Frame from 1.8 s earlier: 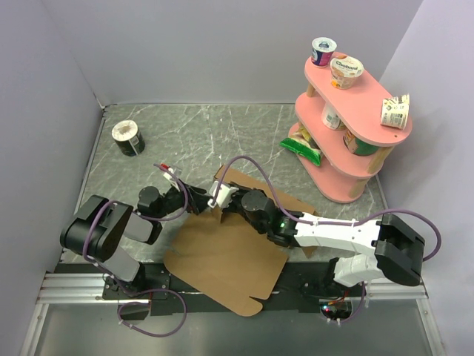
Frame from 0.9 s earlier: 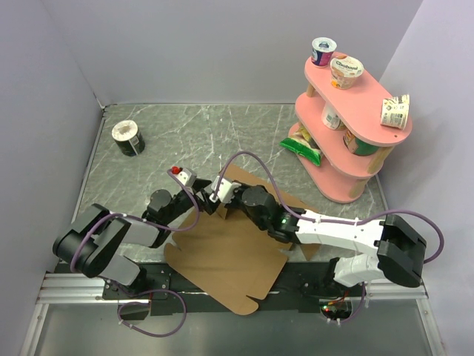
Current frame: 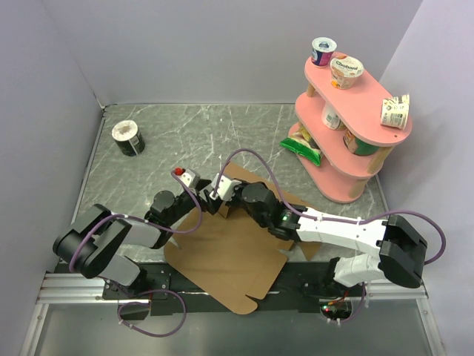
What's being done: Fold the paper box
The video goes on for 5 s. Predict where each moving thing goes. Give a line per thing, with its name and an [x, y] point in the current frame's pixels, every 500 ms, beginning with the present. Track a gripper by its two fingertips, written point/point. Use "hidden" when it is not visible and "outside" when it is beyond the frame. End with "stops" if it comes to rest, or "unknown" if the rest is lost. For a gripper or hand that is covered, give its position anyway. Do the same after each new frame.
brown cardboard box: [238, 236] [240, 235] [242, 234] [245, 232] [250, 230] [252, 229] [251, 229] [247, 230] [242, 232] [237, 234] [238, 235]
robot's left gripper: [211, 180]/[227, 193] [209, 186]/[226, 198] [216, 183]/[231, 197] [217, 183]/[231, 197] [220, 182]/[232, 194] [231, 147]/[247, 159] [245, 152]/[255, 161] [233, 164]/[234, 165] [195, 146]/[202, 149] [203, 124]/[219, 130] [213, 159]/[224, 161]
robot's right gripper: [235, 180]/[235, 180] [235, 181]/[235, 181] [235, 190]/[242, 176] [252, 185]/[262, 172] [277, 183]/[295, 168] [276, 184]/[296, 173] [273, 183]/[294, 170] [267, 169]/[287, 166] [259, 129]/[271, 142] [274, 141]/[289, 152] [281, 150]/[298, 158]

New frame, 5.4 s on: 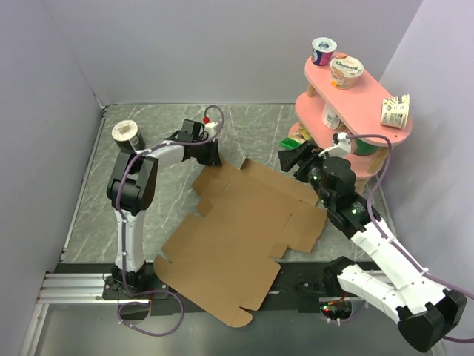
brown cardboard box: [238, 239] [238, 209] [238, 197] [238, 205] [238, 209] [238, 211] [240, 216] [258, 208] [266, 194] [269, 193] [272, 192]
white Chobani yogurt cup: [395, 112] [395, 112] [394, 112] [393, 115] [390, 127] [367, 187] [386, 291] [345, 343] [292, 304] [292, 314] [295, 329]
robot's left gripper: [221, 164]/[221, 164] [213, 140]/[213, 140] [199, 140]/[199, 140] [198, 149]/[198, 149] [199, 155]/[199, 155] [199, 155]/[199, 155] [199, 156]/[199, 156] [191, 151]/[214, 161] [178, 137]/[199, 144] [174, 144]/[191, 141] [203, 158]/[217, 162]
robot's right gripper: [281, 151]/[298, 159] [269, 142]/[288, 153] [263, 119]/[272, 139] [260, 123]/[263, 146] [259, 138]/[260, 161] [258, 142]/[258, 155] [260, 153]/[260, 154] [262, 151]/[262, 151] [268, 143]/[268, 143] stops

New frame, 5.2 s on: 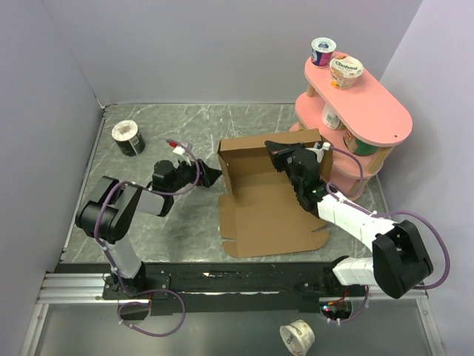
white Chobani yogurt cup: [297, 337] [315, 351] [335, 355] [343, 355] [338, 355] [323, 353] [308, 346] [296, 336] [295, 335] [298, 338] [308, 347]
robot's left gripper: [208, 166]/[222, 171] [216, 167]/[230, 176] [222, 157]/[235, 167] [225, 154]/[243, 162] [224, 156]/[242, 162] [223, 157]/[242, 163] [231, 158]/[241, 162] [226, 157]/[243, 163] [225, 155]/[243, 162] [230, 153]/[244, 159] [230, 152]/[239, 155]
robot's right gripper: [268, 142]/[268, 142] [270, 144]/[270, 144] [271, 143]/[271, 143] [273, 144]/[273, 144] [276, 149]/[276, 149] [277, 151]/[277, 151] [277, 151]/[277, 151] [277, 151]/[277, 151] [275, 151]/[275, 151] stops

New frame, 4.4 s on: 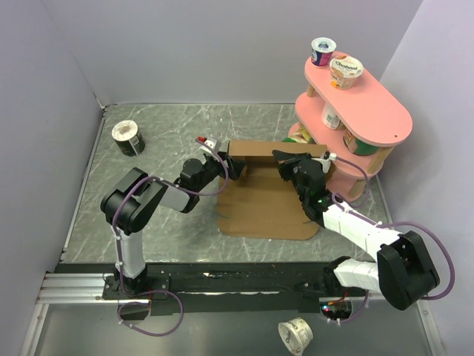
brown cardboard box: [273, 188] [271, 187] [270, 191] [270, 193] [267, 193] [264, 192] [258, 191] [256, 191] [255, 188] [254, 184] [254, 182]
white Chobani yogurt cup: [295, 335] [304, 345] [318, 353] [332, 355] [331, 355] [326, 355] [313, 351] [303, 344] [300, 340] [297, 336] [299, 340]
robot's left gripper: [230, 153]/[246, 160] [230, 152]/[240, 155] [227, 155]/[236, 159] [230, 156]/[237, 160] [229, 157]/[235, 161] [225, 152]/[231, 156] [219, 150]/[224, 153] [216, 152]/[222, 153] [216, 153]/[221, 154] [213, 151]/[218, 152] [210, 150]/[215, 151]
robot's right gripper: [274, 152]/[274, 152] [273, 152]/[273, 152] [271, 153]/[271, 153] [267, 153]/[273, 165] [262, 152]/[274, 166] [257, 153]/[270, 163] [240, 172]/[255, 165] [235, 182]/[241, 181] [229, 173]/[234, 173] [222, 164]/[227, 165] [217, 164]/[223, 166]

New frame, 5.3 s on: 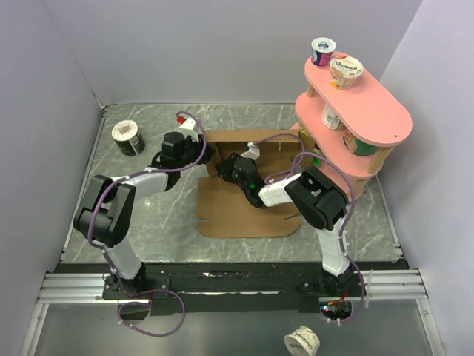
brown cardboard box: [253, 182] [257, 190] [256, 193] [255, 196] [256, 195] [256, 194] [256, 194] [254, 193] stops
white Chobani yogurt cup: [302, 343] [310, 350] [318, 353] [326, 355] [330, 355] [328, 355] [321, 355] [314, 352] [308, 348] [305, 345] [303, 343]
robot's left gripper: [210, 150]/[216, 151] [214, 155]/[220, 157] [213, 155]/[219, 157] [214, 160]/[219, 162] [215, 161]/[221, 164] [211, 161]/[227, 170] [216, 166]/[228, 172] [214, 164]/[219, 165] [209, 165]/[224, 166] [211, 161]/[227, 164] [216, 158]/[221, 159]
robot's right gripper: [218, 165]/[222, 167] [222, 174]/[237, 179] [230, 178]/[244, 184] [253, 160]/[259, 174] [264, 152]/[267, 163] [265, 150]/[265, 152] [263, 151]/[263, 152] stops

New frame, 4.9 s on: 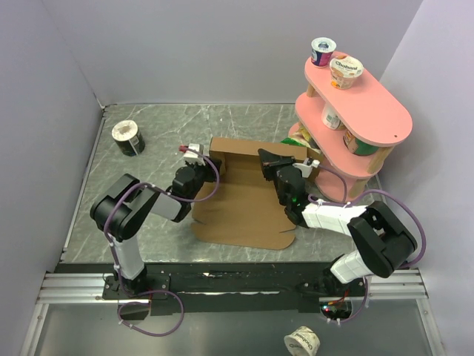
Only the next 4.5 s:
brown cardboard box: [253, 191] [253, 191] [253, 191] [251, 191] [250, 192] [249, 193] [249, 193] [253, 192] [253, 206] [248, 218]
white Chobani yogurt cup: [302, 343] [306, 345] [309, 348] [312, 351] [312, 350] [309, 348] [305, 346] stops
robot's left gripper: [214, 159]/[221, 160] [217, 156]/[221, 156] [213, 157]/[216, 157] [209, 158]/[212, 159] [208, 160]/[212, 160] [198, 168]/[214, 169] [206, 162]/[223, 165] [215, 156]/[226, 158] [215, 168]/[220, 169] [206, 181]/[210, 181]
robot's right gripper: [260, 150]/[260, 150] [262, 149]/[262, 149] [261, 152]/[261, 152] [259, 154]/[259, 154] [259, 155]/[259, 155] [257, 155]/[257, 155] [256, 154]/[256, 154] [259, 152]/[259, 152] [255, 158]/[255, 158] [256, 175]/[256, 175]

